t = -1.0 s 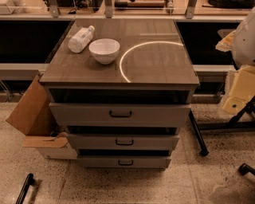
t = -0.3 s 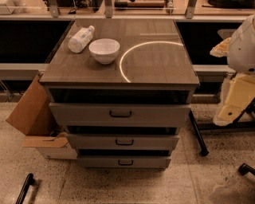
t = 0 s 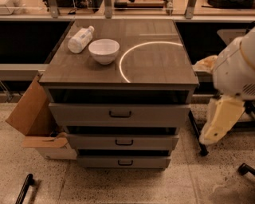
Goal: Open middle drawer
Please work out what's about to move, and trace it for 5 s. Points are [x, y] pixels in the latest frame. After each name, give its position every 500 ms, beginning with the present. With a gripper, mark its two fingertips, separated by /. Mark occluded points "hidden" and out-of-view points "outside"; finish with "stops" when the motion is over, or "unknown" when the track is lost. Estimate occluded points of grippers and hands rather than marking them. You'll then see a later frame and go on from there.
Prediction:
robot gripper: [193, 67]/[202, 142] [174, 93]/[182, 168] [167, 102]/[175, 176] [165, 114]/[172, 180] [161, 132]/[170, 189] [157, 140]/[166, 192] [153, 143]/[162, 192] [152, 139]/[161, 183] [151, 139]/[161, 180] [153, 136]/[161, 175] [153, 133]/[161, 171]

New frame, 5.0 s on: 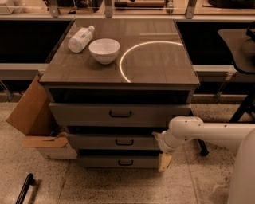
gray drawer with black handle: [123, 139] [123, 139] [123, 139] [122, 141] [122, 147] [122, 152] [122, 154] [121, 156] stops
robot gripper: [153, 133]/[161, 171] [153, 131]/[160, 168] [153, 130]/[157, 165] [152, 136]/[154, 161] [153, 147]/[154, 159] [153, 155]/[155, 166] [154, 158]/[155, 169] [154, 163]/[155, 173] stops

